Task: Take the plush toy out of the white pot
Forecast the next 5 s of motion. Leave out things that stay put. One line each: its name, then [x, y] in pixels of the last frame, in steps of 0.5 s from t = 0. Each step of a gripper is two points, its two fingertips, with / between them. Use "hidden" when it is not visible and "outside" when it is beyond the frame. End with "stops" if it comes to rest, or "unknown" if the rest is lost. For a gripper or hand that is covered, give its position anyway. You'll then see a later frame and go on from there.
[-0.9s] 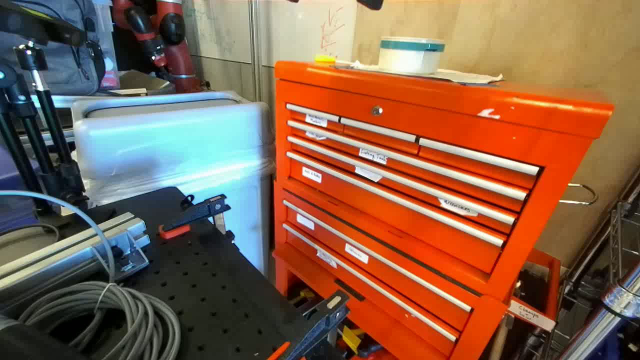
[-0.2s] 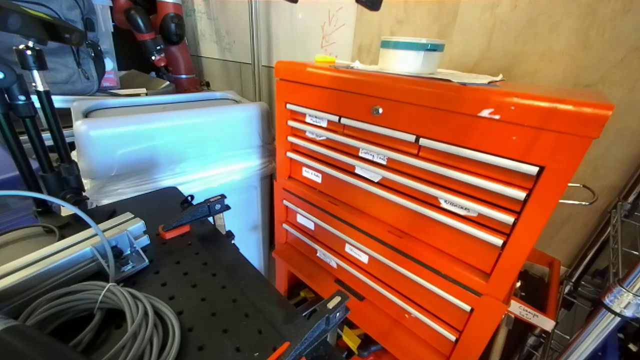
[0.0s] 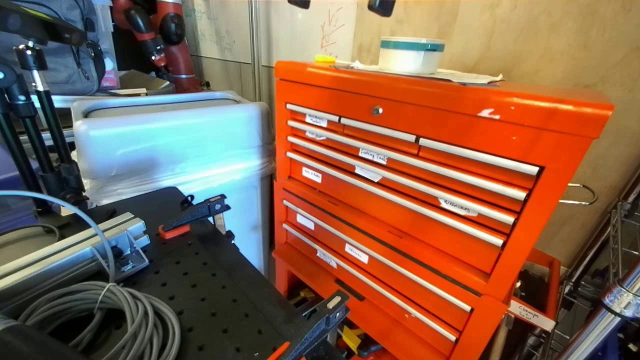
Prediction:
black robot gripper: [303, 7]/[384, 15] [364, 14]/[439, 16] [396, 17]/[458, 19] [407, 15]/[457, 20] [404, 15]/[448, 24] [397, 18]/[437, 30] [389, 27]/[429, 39] [390, 31]/[430, 42] [392, 36]/[427, 45] [395, 41]/[423, 48] [398, 46]/[420, 50]

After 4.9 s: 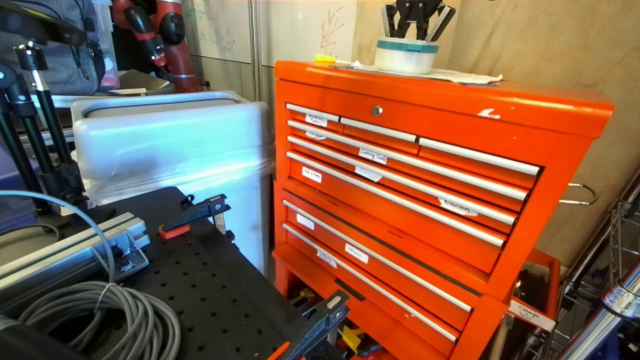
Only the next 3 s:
brown plush toy: hidden hidden hidden [451, 7] [493, 4] [527, 68] [535, 76]
black robot gripper: [397, 46]/[420, 50] [407, 44]/[422, 47] [418, 42]/[424, 43] [443, 14]/[448, 15] [489, 0]/[495, 0] [525, 63]/[533, 65] [509, 81]/[541, 84]

